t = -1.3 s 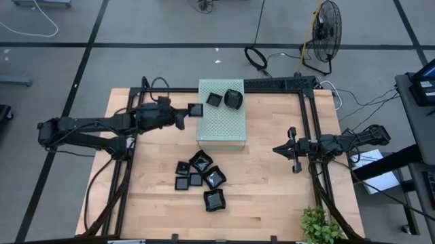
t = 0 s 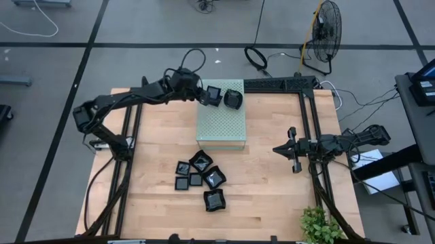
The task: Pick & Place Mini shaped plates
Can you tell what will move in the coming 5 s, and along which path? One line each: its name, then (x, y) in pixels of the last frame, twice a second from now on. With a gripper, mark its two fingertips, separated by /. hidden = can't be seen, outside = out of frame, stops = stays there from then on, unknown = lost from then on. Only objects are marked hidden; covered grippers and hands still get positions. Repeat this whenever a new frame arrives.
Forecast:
small black square plate: (183, 168) (183, 168) (183, 168) (183, 168) (183, 168) (183, 168) (183, 168) (183, 168) (183, 168) (181, 165) (183, 148)
robot's left gripper: (207, 92)/(208, 92) (208, 95)/(208, 95) (207, 94)/(208, 95) (192, 118)/(194, 119) (175, 141)/(182, 144) (176, 163)/(182, 165) (175, 165)/(181, 167) (175, 164)/(180, 166) (177, 165)/(178, 165) (177, 161)/(177, 161) (177, 149)/(177, 149)

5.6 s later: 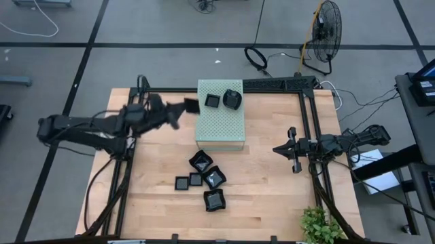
small black square plate: (192, 106) (211, 83) (215, 94) (214, 97) (213, 99) stops
robot's left gripper: (189, 102)/(189, 102) (207, 80)/(207, 80) (210, 91)/(211, 91) (208, 94)/(208, 94) (208, 94)/(210, 95) (209, 115)/(211, 117) (191, 157)/(193, 159) (174, 177)/(177, 178) (172, 183)/(179, 183) stops

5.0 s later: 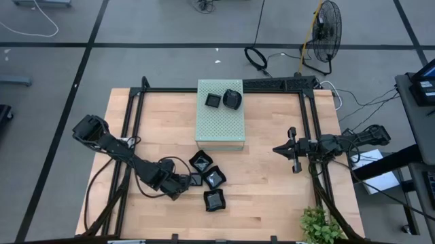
small black square plate: (181, 183) (181, 183) (180, 179) (183, 164) (193, 129) (203, 99) (210, 94) (212, 98) stops
robot's left gripper: (174, 181)/(177, 181) (175, 181)/(176, 181) (174, 177)/(174, 177) (179, 163)/(179, 163) (194, 129)/(194, 129) (194, 95)/(194, 95) (206, 94)/(206, 94) (206, 96)/(207, 96) (205, 96)/(207, 96) (213, 127)/(214, 129) (194, 172)/(196, 174)

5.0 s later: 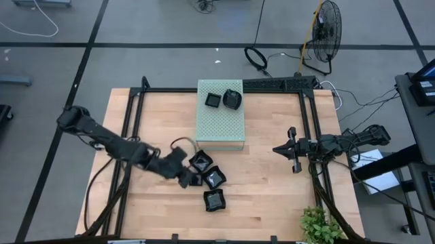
small black square plate: (196, 180) (196, 180) (196, 180) (195, 182) (195, 172) (202, 130) (207, 107) (210, 103) (212, 100) stops
robot's left gripper: (194, 172)/(196, 174) (186, 176)/(189, 177) (190, 178)/(193, 179) (189, 179)/(191, 180) (189, 173)/(189, 173) (200, 125)/(200, 125) (200, 94)/(200, 94) (209, 93)/(209, 93) (208, 95)/(208, 95) (207, 95)/(209, 95) (205, 81)/(206, 82)

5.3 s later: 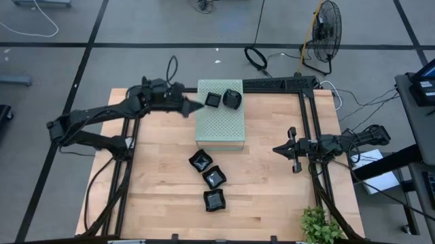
black wavy-edged plate: (200, 161) (200, 161) (200, 161) (200, 160) (199, 160) (198, 160) (197, 160) (201, 151) (207, 143) (212, 135) (217, 127)
robot's left gripper: (204, 104)/(204, 105) (196, 146)/(197, 149) (188, 155)/(190, 157) (191, 152)/(194, 154) (189, 155)/(194, 159) (190, 159)/(193, 161) (189, 161)/(189, 161) (197, 151)/(197, 151) (205, 127)/(205, 127) (208, 127)/(208, 127) (210, 123)/(212, 125)

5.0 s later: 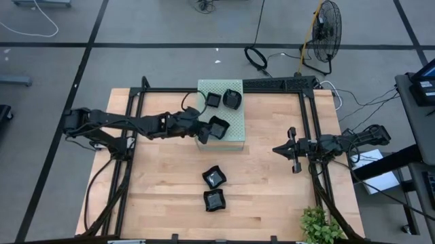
black wavy-edged plate: (214, 178) (214, 178) (214, 178) (214, 178) (214, 178) (213, 178) (214, 177) (215, 176) (217, 174) (220, 150) (220, 130)
robot's left gripper: (210, 123)/(212, 125) (212, 126)/(213, 131) (220, 169)/(221, 175) (207, 171)/(210, 175) (204, 170)/(206, 174) (208, 170)/(210, 174) (209, 169)/(212, 173) (210, 172)/(211, 173) (212, 170)/(212, 170) (216, 139)/(216, 140) (213, 121)/(213, 121)

